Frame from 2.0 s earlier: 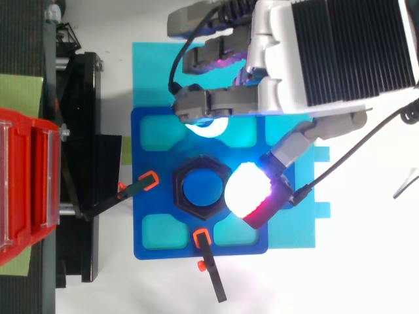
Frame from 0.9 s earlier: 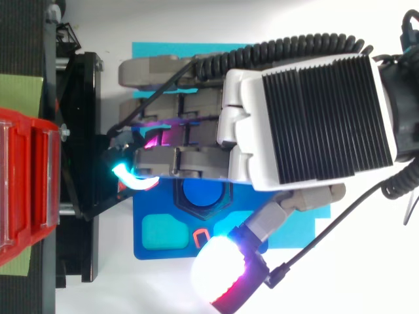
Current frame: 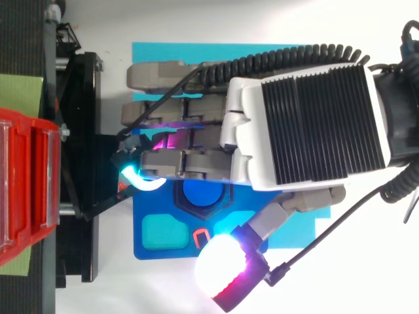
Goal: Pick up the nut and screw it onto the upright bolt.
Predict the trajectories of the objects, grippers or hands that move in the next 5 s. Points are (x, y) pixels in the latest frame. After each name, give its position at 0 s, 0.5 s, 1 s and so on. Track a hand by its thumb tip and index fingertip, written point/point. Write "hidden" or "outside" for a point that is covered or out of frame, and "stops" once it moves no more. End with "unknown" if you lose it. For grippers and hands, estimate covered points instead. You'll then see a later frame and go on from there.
five-fingered robot hand: (215, 271)/(145, 178) (215, 262)/(153, 171) (219, 247)/(168, 167) (225, 224)/(186, 152) (247, 169)/(217, 94) (235, 191)/(178, 101) (227, 223)/(162, 129) (219, 258)/(153, 163) (215, 269)/(150, 176) (216, 265)/(152, 174) (215, 258)/(156, 171)

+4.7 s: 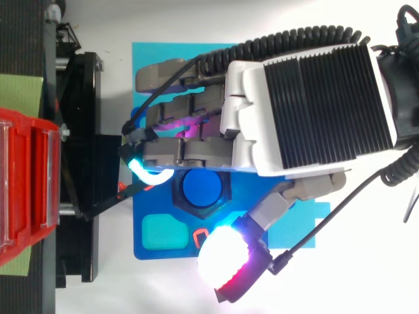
five-fingered robot hand: (217, 263)/(153, 173) (214, 255)/(158, 170) (215, 242)/(167, 163) (223, 220)/(183, 148) (231, 198)/(192, 128) (231, 196)/(182, 118) (218, 248)/(150, 159) (214, 271)/(145, 182) (216, 259)/(151, 175) (220, 240)/(168, 162) (227, 219)/(189, 148)

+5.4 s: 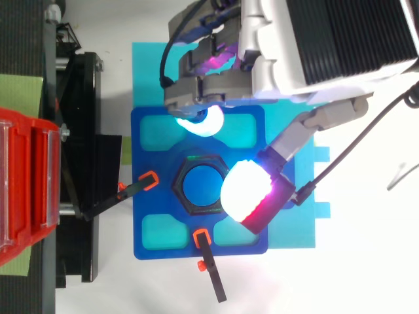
five-fingered robot hand: (238, 196)/(202, 124) (235, 210)/(168, 118) (221, 245)/(150, 158) (222, 249)/(154, 166) (226, 236)/(172, 158) (231, 219)/(194, 146) (229, 219)/(185, 143) (211, 248)/(137, 158) (207, 271)/(131, 184) (213, 269)/(144, 187) (222, 248)/(163, 173)

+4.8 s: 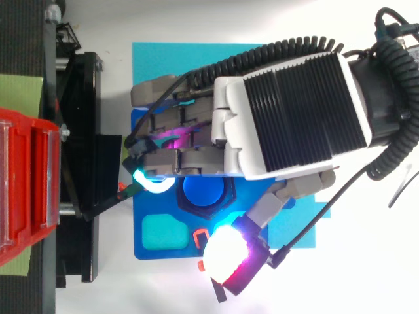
five-fingered robot hand: (219, 258)/(156, 181) (227, 234)/(174, 160) (232, 209)/(188, 144) (231, 209)/(184, 135) (211, 253)/(136, 171) (216, 264)/(141, 187) (221, 267)/(148, 194) (232, 241)/(164, 173) (243, 211)/(196, 144) (248, 201)/(202, 132) (219, 260)/(138, 180)

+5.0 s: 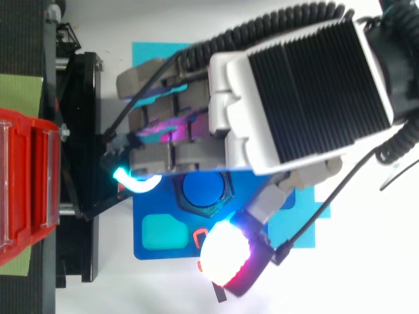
five-fingered robot hand: (219, 260)/(138, 180) (218, 283)/(138, 205) (225, 267)/(147, 194) (231, 243)/(168, 174) (238, 219)/(189, 153) (245, 197)/(206, 132) (236, 221)/(164, 143) (226, 268)/(132, 190) (229, 268)/(133, 196) (235, 253)/(149, 185) (238, 243)/(157, 177)

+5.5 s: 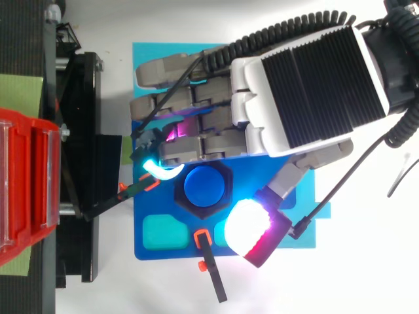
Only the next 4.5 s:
five-fingered robot hand: (240, 232)/(165, 169) (250, 212)/(189, 147) (259, 192)/(212, 125) (260, 196)/(212, 127) (247, 236)/(177, 165) (238, 266)/(150, 193) (239, 255)/(156, 185) (240, 245)/(163, 176) (248, 229)/(175, 163) (259, 204)/(198, 147)

